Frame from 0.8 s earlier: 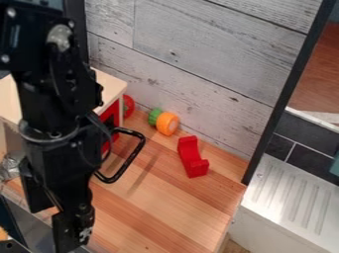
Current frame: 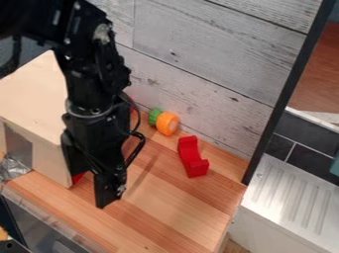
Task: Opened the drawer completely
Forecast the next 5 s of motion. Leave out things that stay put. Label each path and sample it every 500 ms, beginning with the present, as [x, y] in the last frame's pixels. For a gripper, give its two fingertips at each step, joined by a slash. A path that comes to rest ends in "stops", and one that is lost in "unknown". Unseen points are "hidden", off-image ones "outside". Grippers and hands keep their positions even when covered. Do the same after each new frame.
wooden drawer with red front and black handle: [70, 127] [70, 127] [70, 127] [70, 127] [70, 127] [77, 130] [88, 136] [100, 142] [109, 146] [119, 152] [129, 156]
black robot gripper: [75, 175]/[103, 206] [103, 164]/[127, 197] [120, 154]/[143, 188] [123, 152]/[145, 183] [125, 157]/[138, 173] [135, 166]/[143, 174] [149, 174]/[158, 181] [162, 179]/[172, 185] [173, 183]/[184, 189] [184, 190]/[195, 195] [195, 194]/[206, 199]

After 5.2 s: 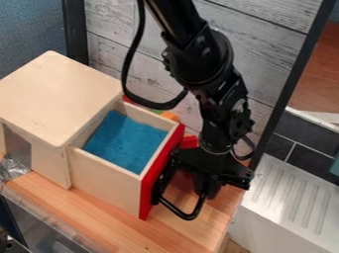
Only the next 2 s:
wooden drawer with red front and black handle: [133, 158] [130, 168] [132, 173] [139, 169] [139, 168]
black robot gripper: [199, 193]/[211, 198] [201, 204]/[213, 209] [204, 211]/[215, 216] stops

